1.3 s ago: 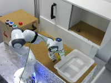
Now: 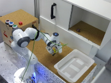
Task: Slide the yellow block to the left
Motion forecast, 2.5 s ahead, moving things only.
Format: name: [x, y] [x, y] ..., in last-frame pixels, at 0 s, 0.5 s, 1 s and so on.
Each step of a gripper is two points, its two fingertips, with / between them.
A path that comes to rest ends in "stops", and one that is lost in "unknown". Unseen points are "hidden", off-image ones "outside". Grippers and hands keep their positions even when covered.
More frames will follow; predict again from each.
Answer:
yellow block: [54, 50] [53, 48] [52, 46] [50, 44] [49, 42] hidden
gripper: [57, 50]/[57, 50] [56, 48]/[55, 48] [54, 46]/[54, 46] [52, 44]/[52, 44] [50, 42]/[50, 42] [49, 41]/[49, 41]

